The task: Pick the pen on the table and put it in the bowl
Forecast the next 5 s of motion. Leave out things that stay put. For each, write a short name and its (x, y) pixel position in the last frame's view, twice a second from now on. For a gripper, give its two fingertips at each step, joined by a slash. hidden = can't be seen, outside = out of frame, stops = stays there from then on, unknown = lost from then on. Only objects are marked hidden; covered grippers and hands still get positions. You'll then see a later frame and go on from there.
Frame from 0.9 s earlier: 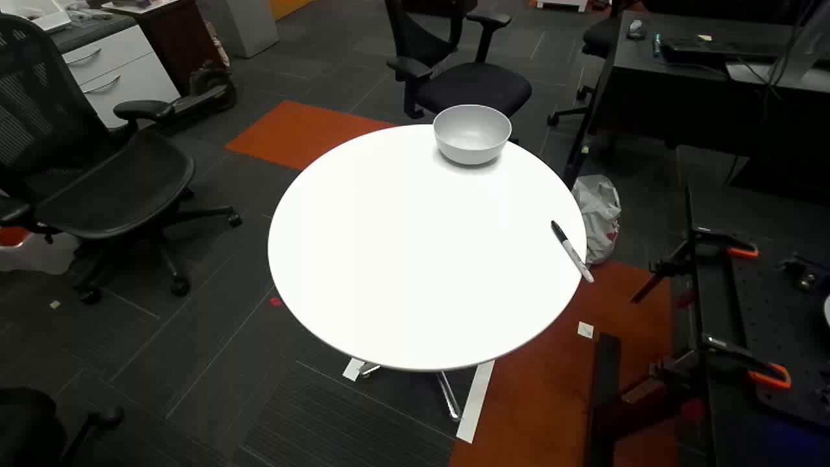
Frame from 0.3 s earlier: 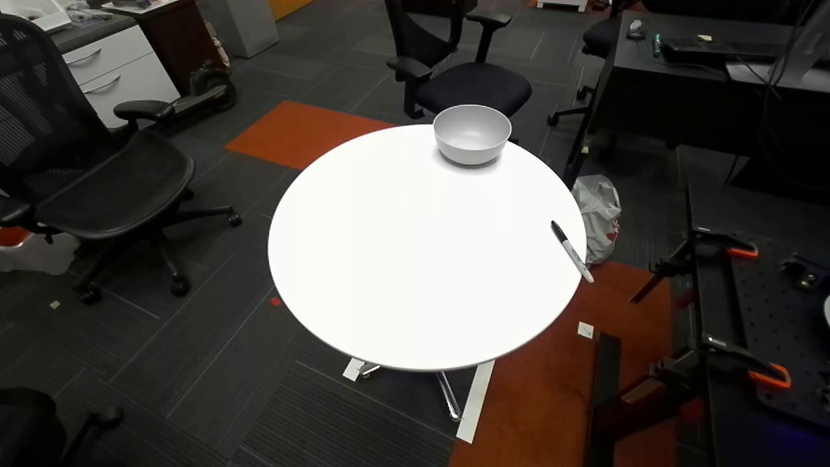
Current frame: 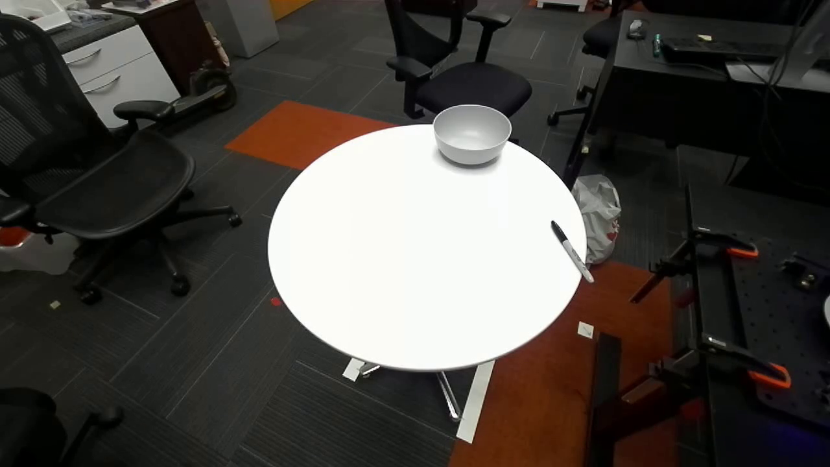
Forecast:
black and gray marker pen: (572, 252) (572, 252) (572, 252) (572, 252) (572, 252) (572, 252) (572, 252) (571, 252) (560, 253) (554, 232) (540, 156)
gripper: outside (703, 131)/(647, 144) (641, 173)/(581, 176) (614, 202)/(559, 202) (610, 210)/(557, 212) (599, 227)/(548, 234) (593, 235)/(543, 242) (581, 241)/(545, 245) (561, 244)/(552, 244) (554, 223)/(546, 223) (541, 142)/(533, 142)

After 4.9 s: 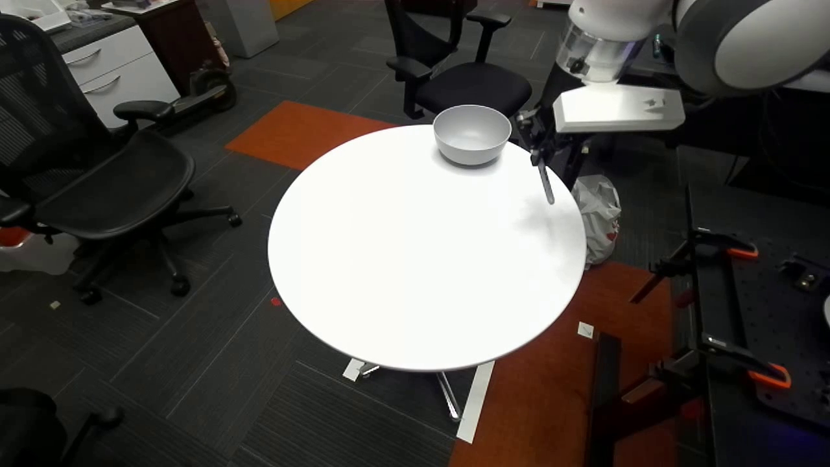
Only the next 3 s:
black and gray marker pen: (543, 175) (532, 105) (512, 91) (492, 82) (483, 99) (476, 122) (471, 141)
gripper: (542, 163)/(535, 163) (531, 89)/(523, 89) (513, 49)/(504, 49) (490, 67)/(483, 68) (484, 94)/(477, 95) (488, 99)/(472, 102) (499, 91)/(459, 97)

